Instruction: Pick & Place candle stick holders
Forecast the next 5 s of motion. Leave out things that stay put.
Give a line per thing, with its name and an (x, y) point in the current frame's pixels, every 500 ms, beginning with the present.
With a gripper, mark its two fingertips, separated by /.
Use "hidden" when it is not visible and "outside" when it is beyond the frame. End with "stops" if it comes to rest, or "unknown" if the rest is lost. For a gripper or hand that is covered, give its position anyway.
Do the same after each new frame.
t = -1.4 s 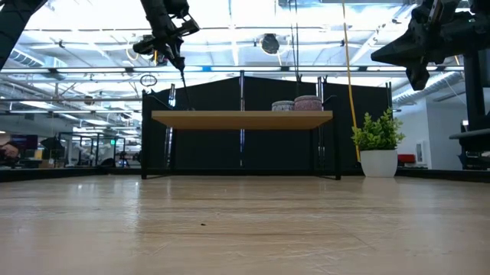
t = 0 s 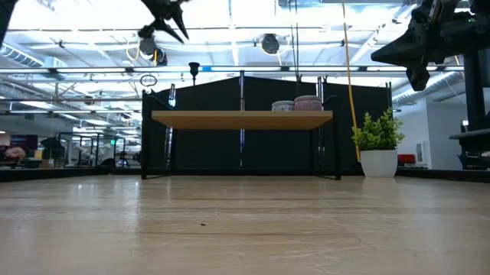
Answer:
robot's left gripper: (185, 44)/(189, 41) outside outside (60, 4)/(70, 1) outside outside outside outside outside outside outside

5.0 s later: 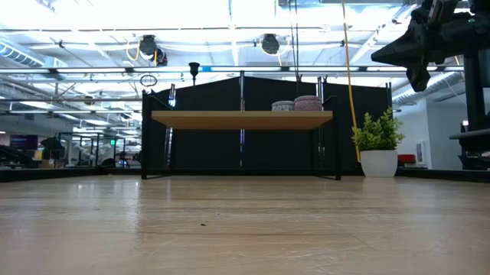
black candlestick holder: hidden hidden hidden (190, 41) (179, 60) (178, 73) (180, 74) (181, 75) stops
robot's left gripper: outside outside outside (166, 5)/(166, 5) (162, 32)/(163, 32) (165, 49)/(165, 49) (171, 48)/(171, 48) (172, 55)/(172, 55) stops

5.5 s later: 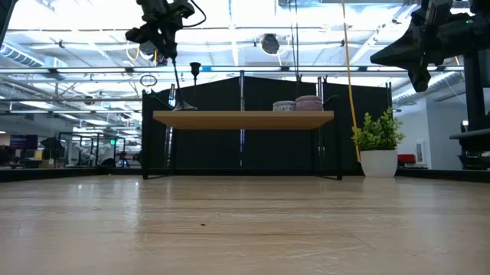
robot's left gripper: (167, 59)/(172, 56) (172, 58)/(180, 53) (176, 38)/(183, 31) (166, 2)/outside (160, 17)/(164, 6) (133, 48)/(136, 36) (129, 53)/(131, 42) (135, 30)/(134, 15) (114, 18)/(110, 1) (93, 15)/outside (96, 21)/(86, 7)
robot's right gripper: (371, 58)/(371, 58) (371, 58)/(371, 58) (371, 58)/(371, 58) (371, 58)/(371, 58) (376, 14)/(376, 14) outside outside outside outside outside outside

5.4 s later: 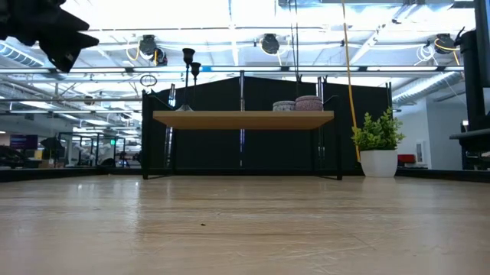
robot's left gripper: (99, 42)/(89, 29) (98, 49)/(89, 36) (97, 53)/(88, 40) (97, 53)/(88, 40) (97, 53)/(88, 40) (97, 54)/(88, 41) (97, 54)/(88, 42) (97, 54)/(88, 42) (97, 54)/(88, 42) (97, 54)/(89, 41) (105, 41)/(97, 27)

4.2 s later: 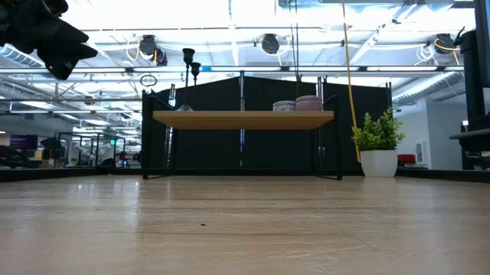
black candlestick holder: (187, 80) (187, 80) (187, 80) (325, 88) (444, 93) (358, 82) (311, 73) (269, 50) (260, 41) (260, 40) (252, 46)
robot's left gripper: (97, 54)/(88, 42) (98, 53)/(89, 40) (113, 33)/(106, 19) (145, 25)/(139, 9) (190, 14)/outside (250, 11)/outside (296, 10)/outside (304, 22)/outside (306, 20)/outside (310, 11)/(312, 7) (311, 9)/(312, 6)
robot's right gripper: outside outside outside outside (451, 13)/(451, 14) (386, 15)/(386, 16) (347, 21)/(347, 22) outside/(317, 0) outside stops

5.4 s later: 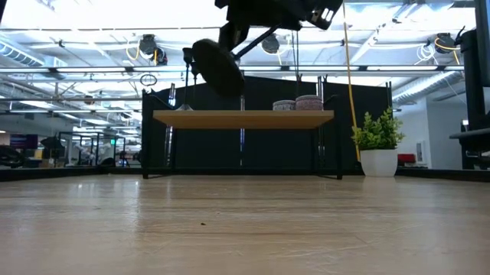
black candlestick holder: (245, 50) (259, 57) (253, 31) (246, 57) (242, 76) (233, 85) (229, 86) stops
robot's left gripper: (300, 26)/(302, 23) (289, 34)/(291, 32) (255, 5)/(257, 4) (259, 38)/(261, 38) (248, 58)/(249, 59) (240, 71)/(241, 71) (237, 77)/(239, 77) (238, 77)/(242, 78) (238, 77)/(242, 78) (232, 75)/(242, 79) (230, 64)/(244, 70)
robot's right gripper: outside/(311, 0) outside outside outside stops

